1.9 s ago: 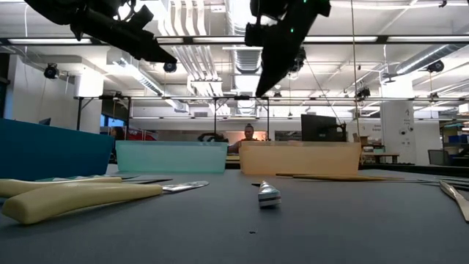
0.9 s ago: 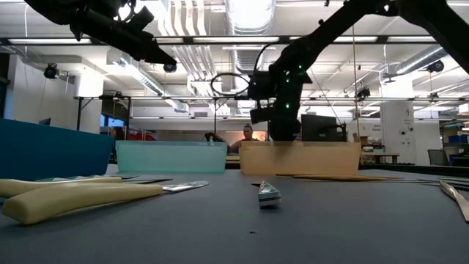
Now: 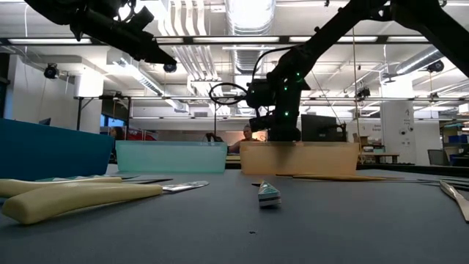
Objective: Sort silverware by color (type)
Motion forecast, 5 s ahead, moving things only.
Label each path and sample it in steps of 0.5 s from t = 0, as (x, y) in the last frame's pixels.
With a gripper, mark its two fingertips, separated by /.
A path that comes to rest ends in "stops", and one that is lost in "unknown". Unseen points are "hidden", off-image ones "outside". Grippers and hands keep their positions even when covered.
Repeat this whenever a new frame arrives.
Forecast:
cream-handled knife: hidden hidden hidden hidden (207, 61) (223, 70) (228, 79) (225, 85) (222, 87) (203, 75) (149, 71)
robot's left gripper: (175, 62)/(175, 62) (173, 59)/(173, 59) (170, 28)/(170, 28) outside (161, 1)/(161, 1) (180, 49)/(178, 41) (207, 75)/(206, 57) (227, 92)/(232, 78) (230, 92)/(231, 89) (221, 79)/(221, 77) (142, 73)/(142, 71)
robot's right gripper: (279, 171)/(279, 171) (276, 149)/(276, 149) (248, 100)/(248, 100) (202, 56)/(202, 56) (210, 67)/(210, 67) (241, 84)/(240, 83) (246, 81)/(244, 79) (243, 87)/(241, 84) (243, 87)/(240, 83) (246, 70)/(243, 64) (249, 46)/(248, 43)

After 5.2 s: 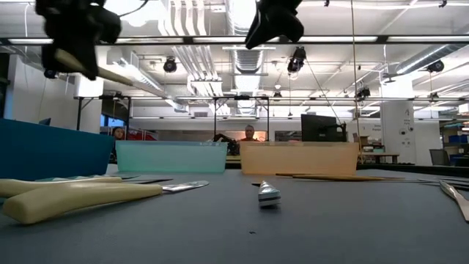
cream-handled knife: (107, 75) (51, 64) (7, 89) (1, 107) (1, 109) hidden hidden hidden hidden hidden hidden
robot's left gripper: (92, 77)/(93, 75) outside outside outside outside outside (2, 87)/outside (133, 35)/(131, 32) (167, 28)/(166, 27) (181, 56)/(180, 54) (180, 59)/(180, 59)
robot's right gripper: (248, 49)/(247, 45) (249, 61)/(248, 58) (250, 65)/(249, 63) (250, 65)/(250, 63) (250, 65)/(250, 63) (250, 65)/(250, 63) (251, 66)/(251, 64) (257, 71)/(256, 72) (284, 88)/(283, 90) (300, 125)/(298, 125) (296, 139)/(294, 139)

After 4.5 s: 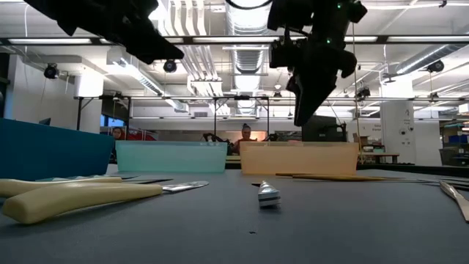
slim gold utensil: (326, 175) (326, 175) (326, 175) (326, 175) (326, 175) (326, 175) (325, 175) (301, 155) (260, 109) (259, 110) (269, 123)
robot's left gripper: (181, 56)/(180, 54) (180, 59)/(180, 59) (177, 48)/(175, 47) (179, 41)/(178, 40) (182, 44)/(181, 43) (182, 44)/(181, 43) (182, 44)/(181, 43) (182, 44)/(181, 43) (181, 42)/(181, 41) (173, 33)/(173, 33) (170, 38)/(170, 37)
robot's right gripper: (300, 125)/(298, 125) (296, 139)/(294, 139) (308, 137)/(306, 139) (340, 153)/(335, 153) (331, 171)/(328, 170) (332, 180)/(331, 179) (330, 179)/(330, 179) (305, 156)/(305, 156) (256, 99)/(256, 99) (264, 113)/(264, 113) (286, 132)/(286, 132)

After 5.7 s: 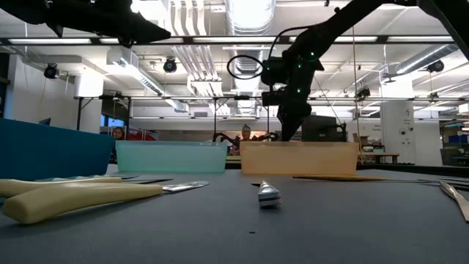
robot's left gripper: (169, 36)/(169, 35) (169, 34)/(169, 33) (169, 31)/(170, 30) (168, 35)/(168, 35) (167, 36)/(168, 36) (167, 37)/(168, 36) (167, 37)/(168, 37) (167, 53)/(168, 52) (176, 54)/(176, 52) (180, 41)/(180, 38) (180, 39)/(180, 37)
robot's right gripper: (284, 144)/(284, 144) (283, 147)/(283, 147) (280, 156)/(279, 156) (281, 166)/(281, 166) (279, 166)/(279, 166) (279, 166)/(279, 166) (279, 166)/(278, 165) (271, 139)/(271, 139) (250, 106)/(251, 107) (255, 96)/(256, 98) (322, 91)/(327, 98)

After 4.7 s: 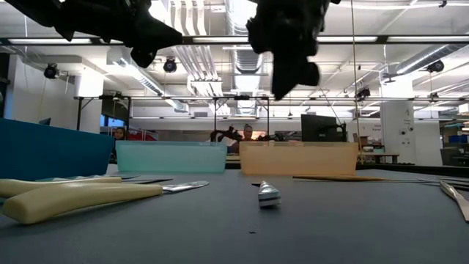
silver knife: (444, 183) (444, 183) (444, 183) (444, 183) (444, 183) (444, 183) (444, 183) (445, 181) (447, 169) (449, 157) (407, 133)
shiny gold utensil: (457, 198) (457, 198) (457, 198) (457, 198) (457, 198) (457, 198) (457, 198) (456, 197) (448, 194) (440, 191) (435, 188)
robot's right gripper: (277, 94)/(279, 98) (339, 88)/(344, 96) (410, 81)/(400, 90) (394, 95)/(394, 100) (389, 112)/(395, 115) outside outside outside outside outside (407, 110)/(408, 111)

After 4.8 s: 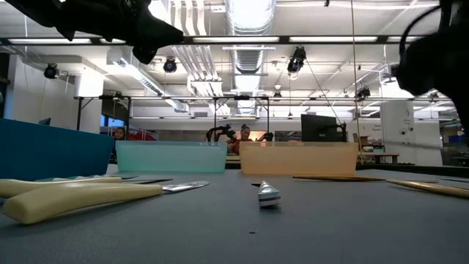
silver knife: (451, 150) (342, 108) (249, 68) (230, 65) (227, 66) (227, 68) (226, 69) (226, 69) (225, 68) (224, 67) hidden
robot's left gripper: (181, 37)/(181, 35) (182, 33)/(182, 31) (182, 20)/(182, 19) (185, 30)/(185, 29) (181, 39)/(184, 37) (189, 42)/(195, 37) (200, 46)/(206, 41) (205, 47)/(211, 41) (211, 45)/(216, 37) (211, 38)/(216, 30) (219, 38)/(220, 37)
robot's right gripper: outside (304, 76)/(304, 76) (244, 57)/(244, 57) (229, 65)/(229, 65) (221, 66)/(221, 66) (225, 76)/(226, 76) (225, 76)/(225, 76) (225, 77)/(225, 76) (223, 69)/(224, 69) (223, 73)/(223, 73) (223, 74)/(224, 74)

